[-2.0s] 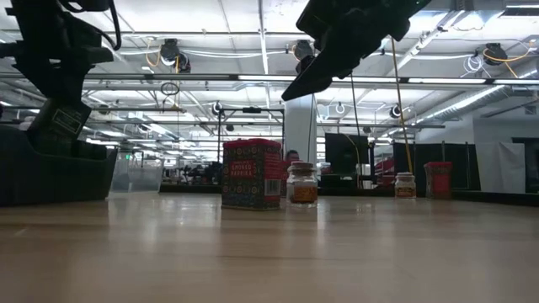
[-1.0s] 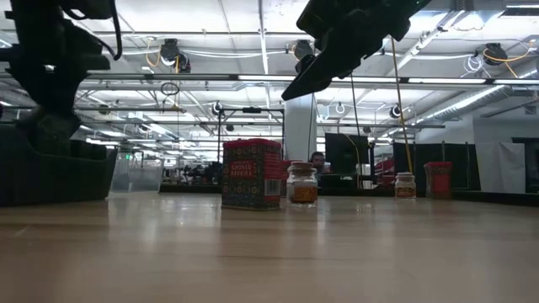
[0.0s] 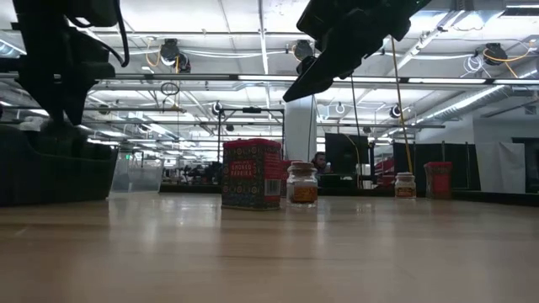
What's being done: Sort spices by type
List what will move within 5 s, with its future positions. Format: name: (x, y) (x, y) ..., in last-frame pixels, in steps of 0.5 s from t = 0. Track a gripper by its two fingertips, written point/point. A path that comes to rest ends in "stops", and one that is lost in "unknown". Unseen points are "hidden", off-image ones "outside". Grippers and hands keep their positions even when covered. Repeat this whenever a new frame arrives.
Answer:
robot's left gripper: (59, 121)/(75, 124) (66, 116)/(81, 118) (159, 75)/(164, 66) (202, 45)/(192, 30) (195, 32)/(184, 20) (178, 56)/(174, 48) (176, 66)/(172, 58) (176, 67)/(172, 60) (177, 72)/(173, 65) (179, 80)/(175, 75) (180, 82)/(175, 77)
robot's right gripper: (299, 85)/(285, 98) (299, 85)/(285, 98) (296, 82)/(282, 96) (288, 69)/(280, 91) (296, 71)/(300, 89) (330, 107)/(336, 116) (333, 117)/(343, 123) (295, 123)/(306, 128) (287, 153)/(296, 153) (286, 161)/(294, 161) (288, 168)/(296, 169)

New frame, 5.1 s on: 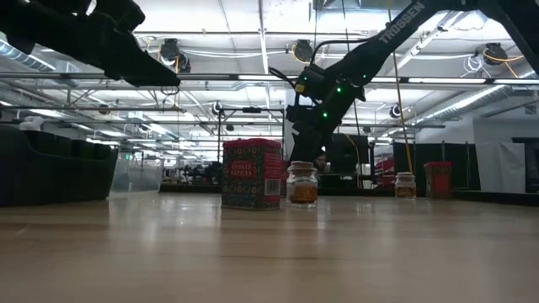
red smoked paprika tin: (291, 179) (291, 179) (291, 179) (291, 152) (282, 125) (268, 104) (265, 98) (265, 98) (264, 98) (264, 98) (254, 89)
robot's left gripper: (180, 82)/(175, 77) (180, 82)/(175, 77) (180, 82)/(175, 77) (181, 78)/(177, 72) (191, 33)/(186, 22) (224, 33)/(222, 24) (252, 58)/(251, 48) (262, 75)/(265, 65) (265, 82)/(266, 75) (265, 81)/(266, 77) (259, 72)/(260, 67)
robot's right gripper: (288, 169)/(296, 170) (291, 170)/(297, 171) (291, 170)/(296, 171) (293, 148)/(298, 150) (292, 111)/(294, 116) (278, 89)/(276, 94) (276, 85)/(274, 90) (276, 85)/(273, 89) (275, 84)/(272, 89) (275, 84)/(272, 89) (277, 80)/(274, 85)

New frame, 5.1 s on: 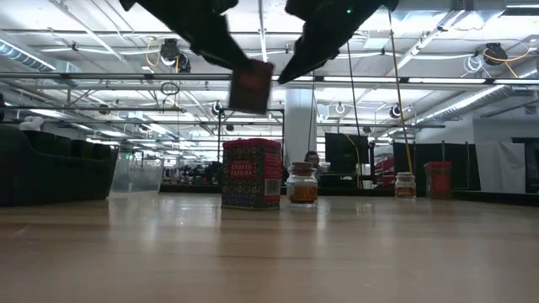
red smoked paprika tin: (251, 87) (191, 91) (150, 124) (136, 143) (139, 153) (144, 163) (146, 169) (146, 173) stops
robot's left gripper: (251, 70)/(251, 66) (192, 75)/(195, 75) (144, 108)/(157, 111) (132, 128)/(148, 130) (136, 131)/(152, 133) (139, 148)/(155, 152) (139, 156)/(156, 160) (139, 154)/(159, 159) (157, 124)/(173, 122) (196, 94)/(196, 77) (202, 86)/(196, 66)
robot's right gripper: (281, 76)/(278, 82) (293, 74)/(289, 80) (299, 84)/(294, 90) (300, 85)/(295, 90) (298, 83)/(293, 89) (300, 85)/(297, 91) (298, 83)/(295, 90) (298, 83)/(295, 90) (297, 83)/(295, 90) (345, 122)/(349, 124) (394, 141)/(410, 136)

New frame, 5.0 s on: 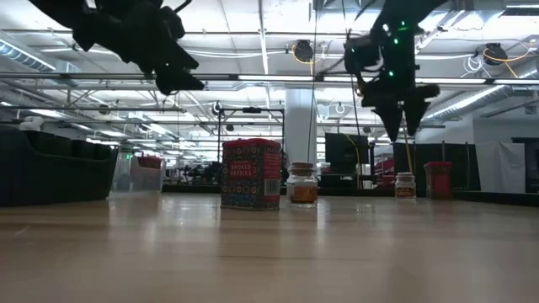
red smoked paprika tin: (438, 180) (439, 180) (439, 181) (434, 181) (430, 181) (428, 181) (428, 181) (428, 181) (428, 181) (426, 181) (409, 159)
robot's right gripper: (394, 141)/(410, 136) (416, 146)/(437, 140) (418, 166)/(442, 162) (409, 168)/(432, 165) (416, 158)/(440, 154) (417, 170)/(440, 167) (414, 162)/(438, 160) (416, 164)/(439, 163) (414, 171)/(437, 169) (419, 171)/(435, 170) (408, 154)/(422, 153)

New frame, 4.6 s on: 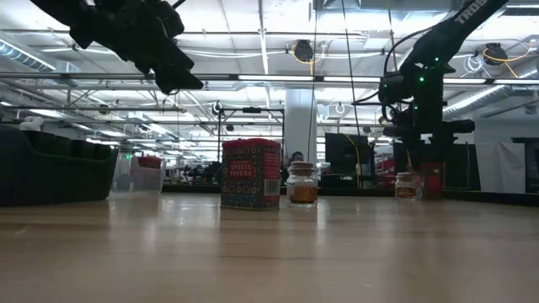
red smoked paprika tin: (426, 181) (404, 153) (339, 113) (301, 89) (285, 91) (280, 87) (280, 89) (275, 85) (269, 82) (270, 84) (271, 86)
robot's left gripper: (201, 85)/(191, 65) (205, 79)/(195, 59) (217, 64)/(208, 40) (244, 70)/(241, 46) (260, 73)/(257, 47) (271, 63)/(267, 38) (278, 78)/(276, 54) (281, 72)/(279, 47) (281, 72)/(279, 47) (281, 72)/(280, 53) (280, 71)/(279, 54)
robot's right gripper: (419, 171)/(434, 169) (401, 143)/(415, 143) (346, 99)/(352, 108) (314, 64)/(313, 78) (298, 69)/(296, 82) (298, 67)/(294, 80) (297, 69)/(294, 82) (292, 64)/(289, 78) (287, 60)/(285, 74) stops

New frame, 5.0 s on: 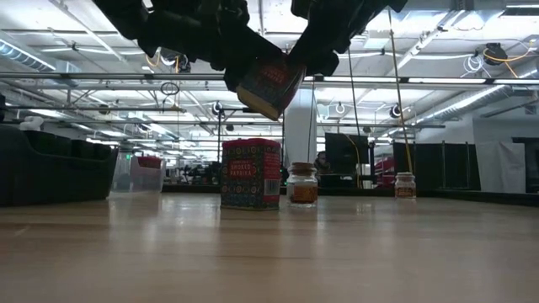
red smoked paprika tin: (271, 86) (255, 74) (198, 77) (154, 97) (138, 122) (136, 134) (134, 142) (129, 153) (129, 159) (131, 164) (132, 168)
robot's left gripper: (280, 71)/(279, 54) (267, 53)/(266, 38) (201, 61)/(209, 56) (145, 86)/(162, 89) (132, 108)/(149, 111) (135, 124)/(152, 127) (138, 132)/(154, 136) (136, 143)/(151, 148) stops
robot's right gripper: (287, 63)/(285, 78) (290, 52)/(289, 67) (304, 61)/(306, 68) (307, 96)/(311, 104) (308, 86)/(308, 96) (308, 86)/(309, 96) (306, 83)/(307, 94) (305, 81)/(306, 92) (303, 77)/(304, 89) stops

